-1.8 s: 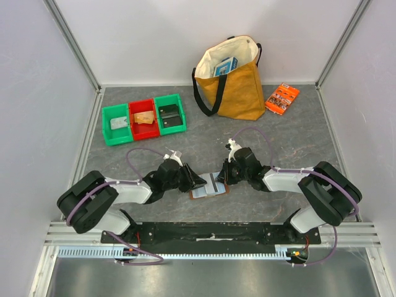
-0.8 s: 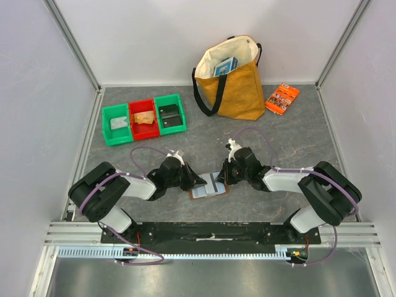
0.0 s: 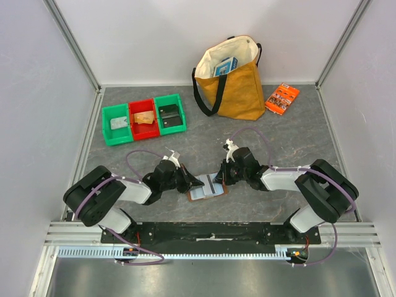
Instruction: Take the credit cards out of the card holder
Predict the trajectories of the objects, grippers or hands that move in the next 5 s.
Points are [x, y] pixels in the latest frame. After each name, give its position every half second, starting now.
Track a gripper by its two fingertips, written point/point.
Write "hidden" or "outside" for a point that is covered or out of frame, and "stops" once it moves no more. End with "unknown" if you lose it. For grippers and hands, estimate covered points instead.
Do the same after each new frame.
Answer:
robot's left gripper: [203, 183]/[203, 183] [201, 185]/[201, 185] [201, 185]/[201, 185] [201, 185]/[201, 185] [200, 187]/[200, 187] stops

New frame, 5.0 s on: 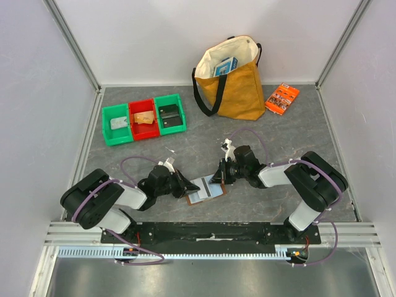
white card with black stripe: [202, 189] [194, 187] [180, 174] [179, 151] [194, 139] [195, 138] [195, 139] [203, 138] [205, 137] stops
robot's left gripper: [199, 188]/[199, 188] [192, 186]/[192, 186] [178, 174]/[178, 174] [177, 151]/[177, 151] [185, 145]/[185, 145] [193, 144]/[193, 144] [191, 142]/[195, 147] [170, 136]/[187, 144] [186, 154]/[194, 152] [194, 144]/[199, 142] [198, 140]/[198, 140]
robot's right gripper: [210, 182]/[210, 182] [211, 181]/[211, 181] [216, 177]/[217, 177] [203, 140]/[215, 139] [200, 131]/[210, 135] [196, 134]/[200, 136] [197, 135]/[197, 135] [209, 135]/[209, 135] [212, 132]/[212, 132] stops

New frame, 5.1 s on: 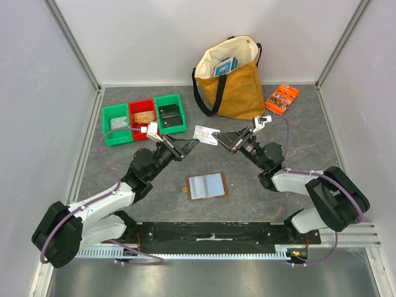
white card with black stripe: [206, 135] [199, 133] [184, 128] [134, 114] [115, 112] [116, 116] [118, 120] stops
robot's left gripper: [198, 140]/[198, 140] [198, 138]/[198, 138] [181, 129]/[181, 129] [130, 115]/[130, 115] [110, 111]/[110, 111] [113, 115]/[113, 115] [119, 115]/[120, 114] [108, 115]/[119, 107] [142, 112]/[155, 107] [172, 173]/[184, 172] [178, 186]/[184, 185]
robot's right gripper: [213, 134]/[213, 134] [212, 135]/[212, 135] [220, 135]/[221, 138] [220, 143]/[230, 143] [221, 155]/[232, 152] [220, 159]/[231, 155] [218, 159]/[229, 156] [221, 160]/[232, 157] [213, 171]/[227, 164] [198, 188]/[212, 177] [192, 193]/[200, 185]

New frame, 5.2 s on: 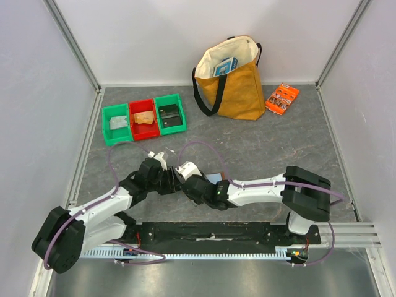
brown card holder: [207, 186] [207, 186] [206, 185] [205, 182] [203, 180] [202, 179] [202, 179] [202, 180] [200, 177] [199, 176] [197, 179]
robot's left gripper: [178, 188]/[184, 187] [181, 192]/[181, 192] [181, 192]/[181, 192] [181, 192]/[181, 192] [181, 194]/[181, 194] [181, 194]/[181, 194] [181, 194]/[181, 194] [181, 195]/[181, 195] [181, 195]/[181, 195] [181, 196]/[181, 196] [176, 194]/[176, 194]
robot's right gripper: [192, 194]/[201, 187] [195, 193]/[203, 187] [192, 195]/[201, 187] [196, 196]/[205, 188] [205, 185]/[210, 182] [211, 171]/[217, 168] [195, 186]/[203, 178] [191, 190]/[200, 180] [195, 187]/[203, 178] [199, 174]/[205, 168] [210, 165]/[215, 161]

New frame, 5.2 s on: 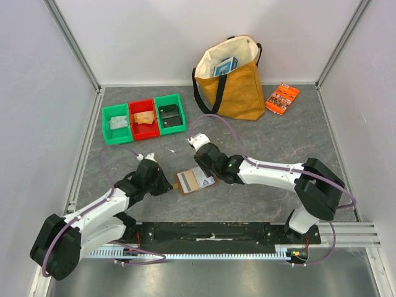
robot's left gripper: [171, 187]/[171, 187] [171, 164]/[179, 161] [190, 171]/[196, 169] [192, 176]/[196, 174] [193, 178]/[197, 176] [195, 180]/[196, 179] [195, 179]/[196, 178] [194, 181]/[196, 179] [195, 182]/[197, 181] stops
robot's right gripper: [205, 166]/[210, 162] [203, 170]/[205, 168] [208, 172]/[209, 172] stops

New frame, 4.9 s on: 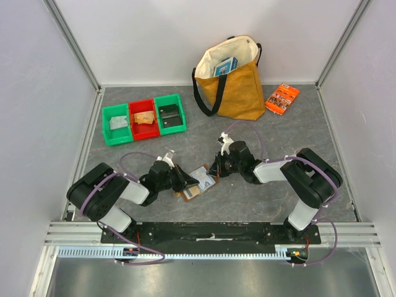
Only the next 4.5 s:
robot's left gripper: [198, 182]/[198, 182] [196, 183]/[196, 183] [196, 184]/[196, 184] [196, 184]/[196, 184] [195, 185]/[196, 184] [195, 185]/[195, 185] [193, 187]/[193, 187] [193, 187]/[193, 187] [193, 187]/[193, 187] [192, 185]/[194, 184]
robot's right gripper: [207, 173]/[207, 173] [207, 173]/[207, 173] [204, 175]/[204, 175] [206, 177]/[206, 177] [207, 177]/[207, 177] [206, 177]/[206, 177] [207, 177]/[207, 177] [204, 177]/[205, 177] [204, 180]/[204, 180] [203, 180]/[203, 180]

